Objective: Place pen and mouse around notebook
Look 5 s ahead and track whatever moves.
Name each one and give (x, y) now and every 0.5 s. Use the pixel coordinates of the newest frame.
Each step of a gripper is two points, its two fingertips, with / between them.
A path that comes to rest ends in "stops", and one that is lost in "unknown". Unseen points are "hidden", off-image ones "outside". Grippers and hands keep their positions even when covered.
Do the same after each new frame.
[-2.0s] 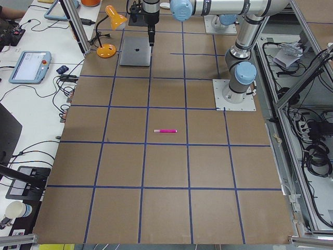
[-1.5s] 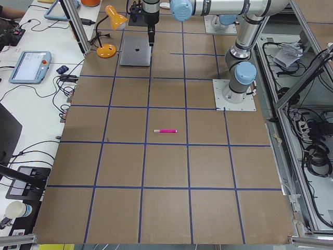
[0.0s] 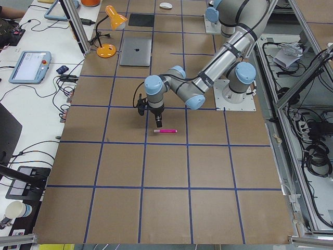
pink pen: (165, 131) (165, 131) (165, 131) (165, 129) (165, 123) (165, 113) (166, 94) (166, 74) (164, 63) (162, 53) (164, 53)
white computer mouse: (165, 6) (165, 6) (165, 6) (163, 5) (155, 2) (147, 4) (139, 14) (140, 17) stops
robot's left gripper: (160, 126)/(158, 113) (163, 135)/(161, 122) (164, 134)/(164, 126) (164, 132)/(164, 129) (164, 130)/(164, 128) (164, 115)/(163, 112) (166, 94)/(165, 92) (167, 74)/(166, 72) (165, 60)/(162, 59) (164, 53)/(162, 53) (167, 53)/(165, 53)
robot's right gripper: (163, 1)/outside (163, 8)/(165, 3) (163, 11)/(165, 5) (164, 11)/(165, 7) (157, 6)/(159, 2) (144, 11)/(144, 7) (138, 20)/(139, 16) (139, 22)/(139, 18) (139, 19)/(140, 13) (149, 3)/outside outside

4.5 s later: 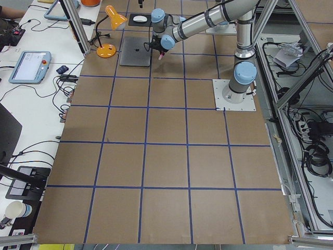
robot's left gripper: (164, 53)/(162, 53) (167, 53)/(165, 53) (168, 53)/(163, 52) (165, 52)/(154, 48) (160, 51)/(152, 43) (160, 52)/(156, 41) (158, 45)/(158, 35) (154, 43)/(155, 33) (153, 43)/(154, 32) (154, 42)/(155, 31) (155, 42)/(157, 31)
robot's right gripper: (148, 4)/outside outside outside outside outside stops

